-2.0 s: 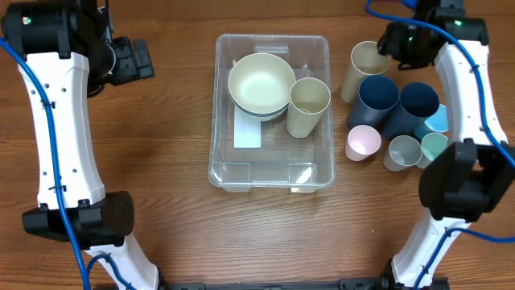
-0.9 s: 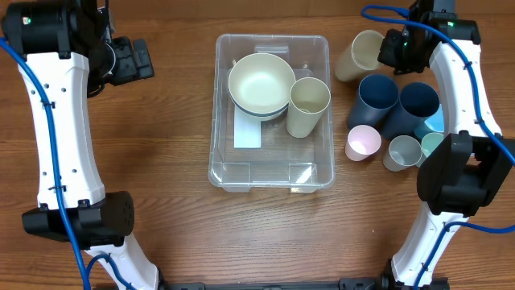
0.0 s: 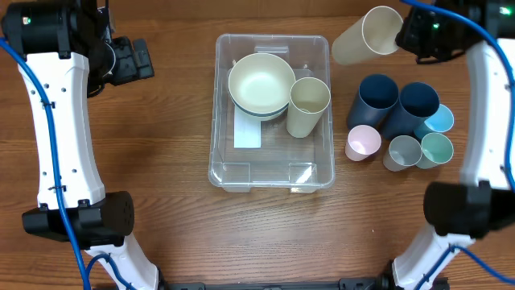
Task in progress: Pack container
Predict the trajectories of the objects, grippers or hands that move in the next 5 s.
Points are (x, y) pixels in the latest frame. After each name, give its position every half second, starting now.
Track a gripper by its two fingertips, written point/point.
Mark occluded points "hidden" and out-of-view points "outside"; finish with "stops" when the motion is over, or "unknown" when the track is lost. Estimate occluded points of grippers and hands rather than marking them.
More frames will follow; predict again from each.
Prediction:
tall beige cup: (369, 35) (363, 54) (329, 67) (329, 70) (323, 79) (311, 89) (311, 104) stops
robot's right gripper: (399, 42)/(399, 42) (397, 64)/(398, 64) (361, 64)/(361, 64) (360, 72)/(360, 72) (351, 78)/(351, 78) (339, 82)/(340, 82) (336, 76)/(345, 76) (401, 59)/(420, 67) (441, 79)/(455, 89) (430, 91)/(441, 100) (426, 95)/(437, 104)

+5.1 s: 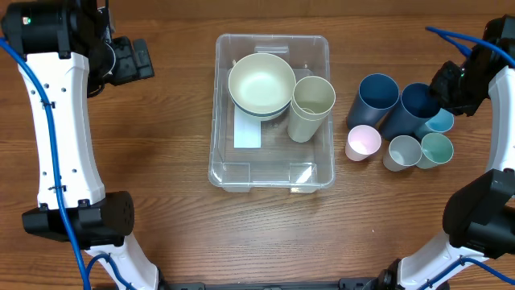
tall dark blue cup: (411, 110) (411, 110) (411, 110) (411, 110) (409, 109) (409, 103) (413, 92) (433, 58) (397, 37) (308, 62) (261, 98)
robot's right gripper: (426, 95)/(437, 104) (421, 96)/(431, 104) (426, 96)/(436, 104) (432, 98)/(444, 107) (428, 105)/(437, 112) (431, 109)/(431, 109) (434, 102)/(434, 102) (459, 69)/(459, 69) (445, 40)/(445, 40) (327, 61)/(327, 61) (283, 96)/(283, 96)

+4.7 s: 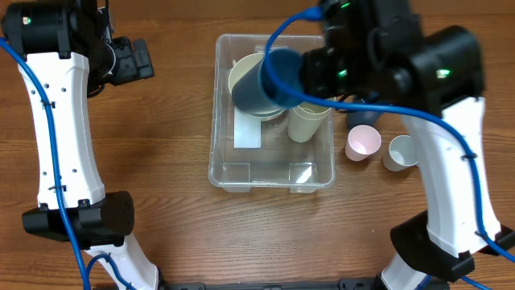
tall dark blue cup: (269, 81) (255, 109) (251, 114) (248, 118) (246, 113) (243, 112) (239, 111) stops
tall dark blue cup: (373, 101) (373, 101) (373, 101) (373, 101) (373, 101) (373, 101) (373, 101) (373, 101) (373, 101) (371, 98) (369, 90)
robot's right gripper: (301, 80)/(301, 80) (278, 102)/(278, 102) (273, 107)/(273, 107) (268, 106)/(268, 106) (266, 101)/(266, 101) (265, 101)/(275, 97) (261, 80)/(277, 74) (348, 40)/(373, 43) (396, 59)/(416, 70) (384, 85)/(396, 91) (390, 88)/(390, 88)

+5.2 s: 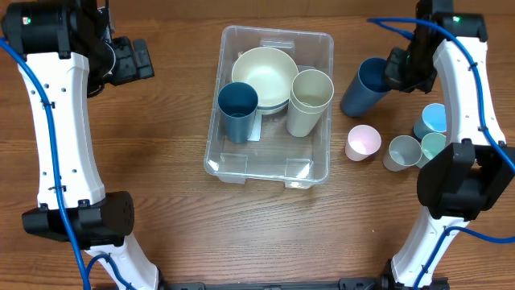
tall dark blue cup: (369, 86) (360, 43) (295, 65) (244, 85) (237, 107) stops
robot's right gripper: (392, 87)/(392, 87) (384, 50)/(384, 50) (291, 68)/(291, 68) (271, 79)/(272, 79) (268, 82)/(291, 75) (444, 38)/(488, 56) (473, 66)/(499, 92) (460, 100)/(479, 119) (445, 114)/(460, 129) (440, 122)/(450, 133) (444, 122)/(448, 127)

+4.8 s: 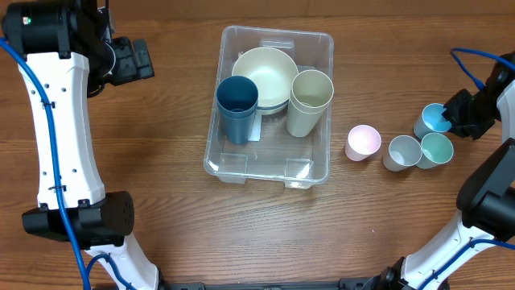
small light blue cup: (434, 122) (432, 117) (421, 79) (370, 73) (293, 116) (267, 137) (250, 153) (250, 154) (247, 151) stops
robot's right gripper: (442, 121)/(448, 129) (444, 127)/(444, 127) (462, 86)/(462, 86) (379, 84)/(379, 84) (303, 118)/(303, 118) (282, 136)/(283, 136) (267, 150)/(267, 150) (260, 147)/(262, 146) (264, 150)/(271, 148) (275, 129)/(293, 125) (416, 97)/(437, 112)

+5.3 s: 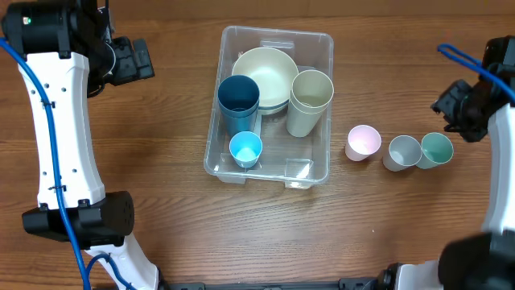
small light blue cup: (245, 150) (245, 150) (245, 150) (245, 150) (245, 150) (245, 150) (241, 149) (233, 148) stops
small mint green cup: (435, 151) (435, 151) (435, 151) (436, 149) (368, 151) (299, 152) (255, 150) (251, 146) (247, 142) (242, 137) (230, 144)
robot's right gripper: (440, 111)/(458, 129) (448, 140)/(463, 158) (431, 155)/(441, 167) (442, 164)/(443, 164) (438, 120)/(438, 120) (308, 139)/(308, 139) (268, 149)/(268, 149) (265, 144)/(265, 144) (260, 139)/(260, 139) (253, 136)/(253, 136) (245, 142)/(255, 140)

